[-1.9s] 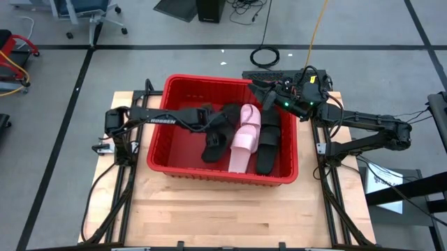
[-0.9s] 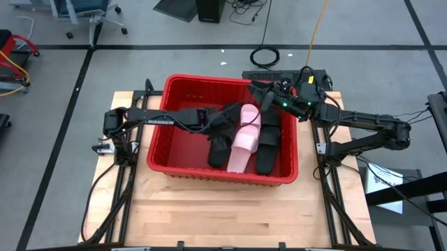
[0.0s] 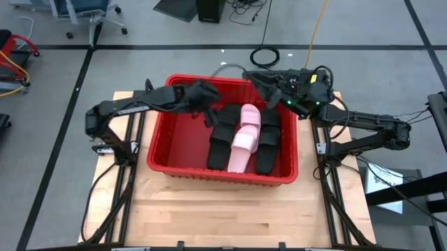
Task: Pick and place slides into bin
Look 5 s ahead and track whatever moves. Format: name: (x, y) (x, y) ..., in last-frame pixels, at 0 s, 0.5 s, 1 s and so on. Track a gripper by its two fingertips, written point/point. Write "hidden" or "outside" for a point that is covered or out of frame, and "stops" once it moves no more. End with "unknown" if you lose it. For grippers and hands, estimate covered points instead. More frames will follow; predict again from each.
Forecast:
robot's left gripper: (214, 97)/(219, 108) (199, 81)/(204, 92) (176, 76)/(181, 88) (148, 78)/(148, 90) (136, 79)/(133, 91) (143, 84)/(141, 95) (113, 85)/(112, 98) (134, 102)/(134, 112) (133, 104)/(134, 113) (155, 114)/(156, 123) (168, 125)/(167, 134)
robot's right gripper: (253, 77)/(255, 73) (263, 76)/(260, 68) (281, 81)/(273, 70) (330, 82)/(317, 67) (342, 104)/(329, 83) (324, 111)/(312, 91) (349, 119)/(338, 100) (341, 132)/(334, 114) (357, 132)/(350, 116) (337, 135)/(329, 120) (323, 140)/(315, 125)

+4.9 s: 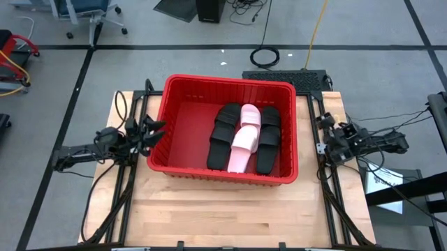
robot's right gripper: (330, 137)/(323, 122) (294, 151)/(290, 137) (286, 157)/(283, 143) stops

